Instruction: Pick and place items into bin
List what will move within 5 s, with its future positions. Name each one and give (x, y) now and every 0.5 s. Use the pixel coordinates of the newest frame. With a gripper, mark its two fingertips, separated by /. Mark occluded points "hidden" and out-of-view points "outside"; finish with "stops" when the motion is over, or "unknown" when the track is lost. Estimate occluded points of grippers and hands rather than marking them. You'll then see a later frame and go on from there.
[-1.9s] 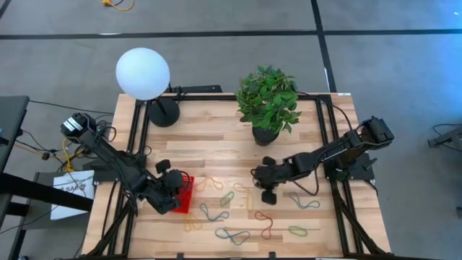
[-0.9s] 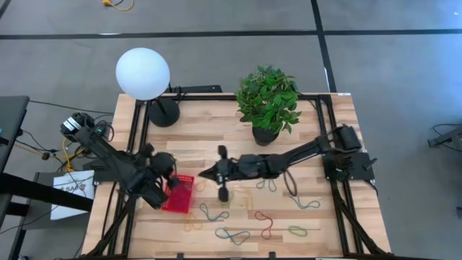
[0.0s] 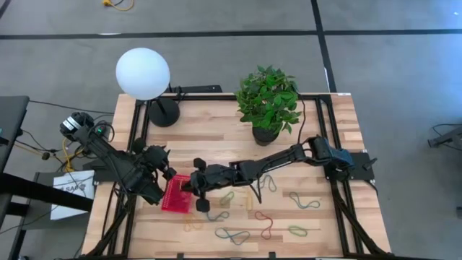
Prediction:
robot's right gripper: (182, 191)/(182, 189) (182, 192)/(182, 186) (203, 193)/(203, 188) (204, 189)/(204, 184) (203, 192)/(203, 187) (203, 190)/(203, 189) (192, 191)/(192, 191) (173, 188)/(173, 188) (176, 186)/(176, 186) (176, 187)/(175, 184) (185, 189)/(184, 182)

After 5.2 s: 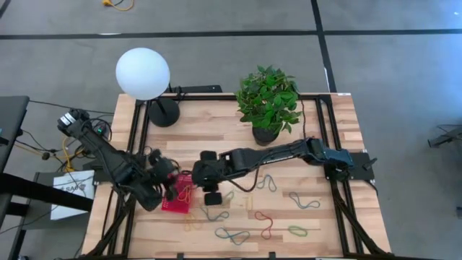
robot's left gripper: (183, 169)/(185, 173) (192, 214)/(191, 219) (196, 227)/(195, 231) (199, 228)/(198, 232) (202, 231)/(201, 235) (205, 230)/(206, 234) (207, 230)/(209, 235) (198, 240)/(200, 243) (200, 233)/(201, 234) (202, 228)/(204, 232) (204, 225)/(207, 231)
robot's right gripper: (201, 186)/(201, 180) (230, 162)/(230, 155) (251, 188)/(249, 182) (254, 197)/(252, 191) stops

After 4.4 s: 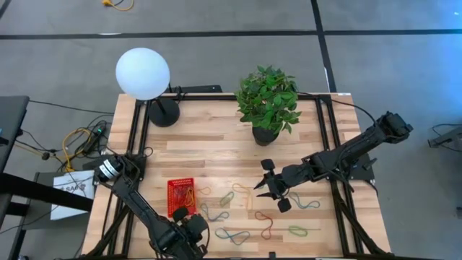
yellow rubber band: hidden hidden hidden hidden hidden hidden hidden (192, 205) hidden hidden (185, 212)
robot's left gripper: (201, 229)/(202, 231) (204, 227)/(207, 233) (202, 222)/(205, 226) (202, 222)/(205, 226) (207, 223)/(207, 223) (213, 213)/(213, 213) (192, 207)/(192, 207) (176, 202)/(176, 203) (179, 203)/(184, 207) (177, 194)/(181, 197) (174, 175)/(177, 178)

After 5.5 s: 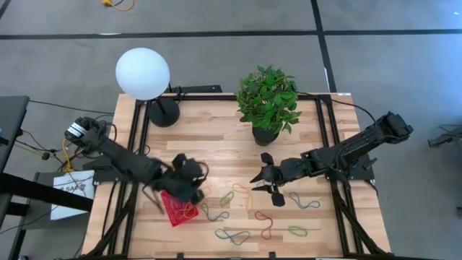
yellow rubber band: (196, 196) (196, 196) (196, 197) (196, 198) (196, 198) (196, 199) hidden hidden (186, 204) (186, 204) hidden
robot's left gripper: (205, 176)/(206, 179) (212, 184)/(213, 190) (211, 187)/(213, 194) (208, 191)/(210, 198) (208, 192)/(210, 199) (214, 191)/(214, 191) (205, 182)/(205, 182) (186, 202)/(186, 202) (181, 196)/(184, 199) (188, 191)/(191, 194) (191, 186)/(194, 190)

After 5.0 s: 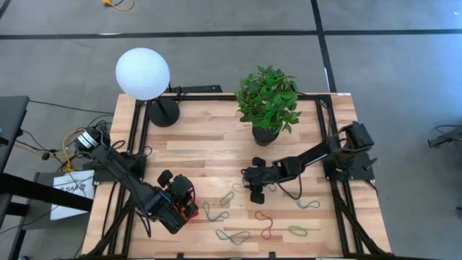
yellow rubber band: (245, 195) (245, 195) (244, 194) (224, 199) (200, 206) (189, 208) stops
robot's left gripper: (191, 186)/(194, 190) (192, 187)/(195, 190) (192, 187)/(195, 190) (194, 177)/(197, 180) (177, 162)/(178, 163) (169, 149)/(170, 151) (173, 153)/(173, 155) (178, 163)/(179, 164) (177, 172)/(178, 174) stops
robot's right gripper: (245, 187)/(245, 181) (243, 189)/(243, 184) (244, 187)/(244, 186) (226, 206)/(226, 206) (204, 215)/(204, 215) (180, 207)/(180, 207) (184, 211)/(182, 206) (222, 210)/(220, 205) (271, 198)/(270, 192) (308, 201)/(311, 197) (300, 208)/(302, 204)

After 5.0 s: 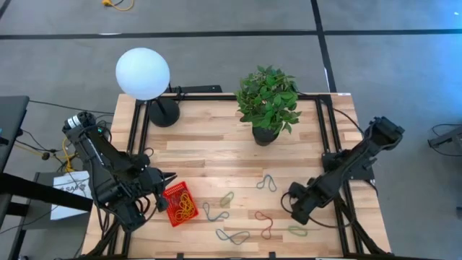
robot's left gripper: (177, 174)/(178, 175) (177, 174)/(178, 175) (177, 173)/(178, 175) (178, 166)/(179, 168) (175, 152)/(176, 154) (175, 154)/(176, 155) (179, 162)/(180, 164) (205, 191)/(205, 193) (223, 225)/(223, 226) (224, 233)/(223, 235) (227, 226)/(224, 233)
robot's right gripper: (300, 208)/(302, 204) (300, 207)/(303, 204) (287, 208)/(287, 208) (222, 192)/(222, 192) (183, 204)/(183, 204) (181, 210)/(180, 206) (224, 208)/(223, 203) (277, 193)/(277, 186) (293, 201)/(294, 194) (289, 202)/(289, 196) (289, 202)/(289, 195)

